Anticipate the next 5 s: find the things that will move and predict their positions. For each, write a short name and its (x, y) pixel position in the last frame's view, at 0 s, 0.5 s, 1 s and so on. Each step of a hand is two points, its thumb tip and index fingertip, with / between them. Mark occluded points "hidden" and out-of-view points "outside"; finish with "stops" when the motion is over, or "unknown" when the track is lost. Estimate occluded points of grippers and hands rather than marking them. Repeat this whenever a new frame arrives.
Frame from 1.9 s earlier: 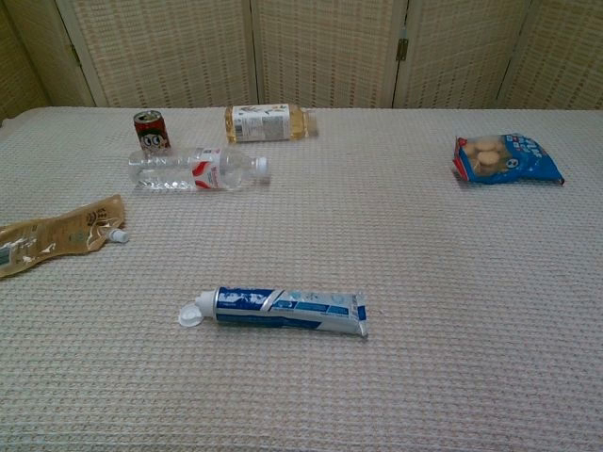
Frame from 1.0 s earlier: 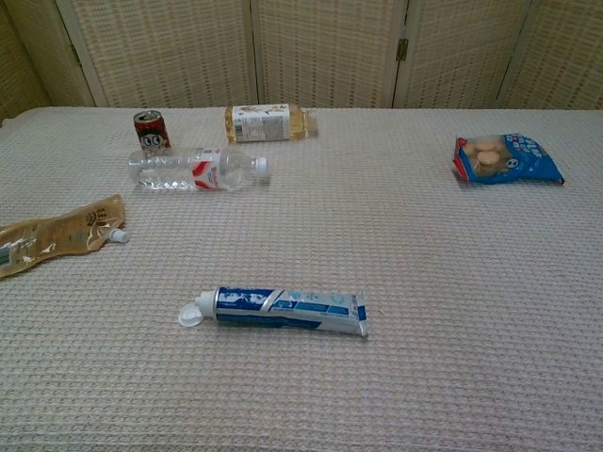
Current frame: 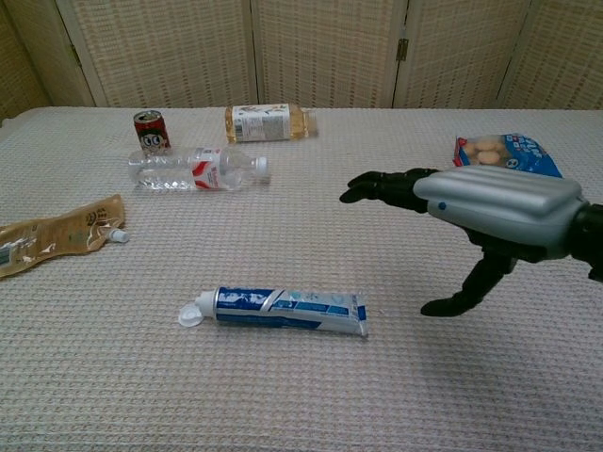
blue and white toothpaste tube: (281, 310) (281, 310) (273, 297) (269, 292) (268, 289) (268, 291) (268, 266) (270, 197) (261, 165) (243, 179) (245, 187)
right robot hand: (421, 310)/(340, 199) (338, 331)/(269, 239) (308, 315)/(253, 229) (289, 308)/(246, 242) (271, 299)/(245, 270) (269, 301)/(250, 277) (269, 274)/(253, 250) (274, 203)/(262, 170) (265, 169)/(256, 135) (249, 184)/(240, 149) (251, 192)/(242, 157)
left robot hand: outside outside outside outside outside outside outside (29, 155)/(65, 8) (108, 150)/(123, 2) (154, 147)/(162, 0) (153, 146)/(157, 0)

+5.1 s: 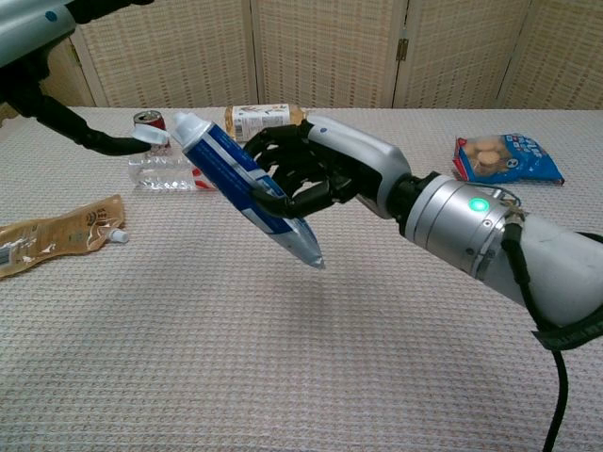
blue and white toothpaste tube: (247, 187) (239, 210) (224, 195) (200, 193) (171, 193) (171, 196) (171, 199) (193, 199) (292, 234) (318, 250) (328, 257)
right robot hand: (253, 193)/(243, 157) (247, 221)/(236, 186) (235, 206)/(226, 170) (210, 202)/(204, 167) (178, 202)/(174, 167) (172, 202)/(170, 168) (172, 203)/(169, 168) (196, 198)/(185, 175) (289, 235)/(276, 216) (371, 190)/(335, 158) outside
left robot hand: (151, 146)/(154, 0) (154, 143)/(158, 0) (156, 104)/(182, 0) (154, 19)/(216, 14) (187, 32)/(236, 50) (195, 72)/(236, 75) (195, 76)/(238, 84) (174, 55)/(222, 69) (113, 40)/(165, 53) (61, 54)/(104, 57) outside

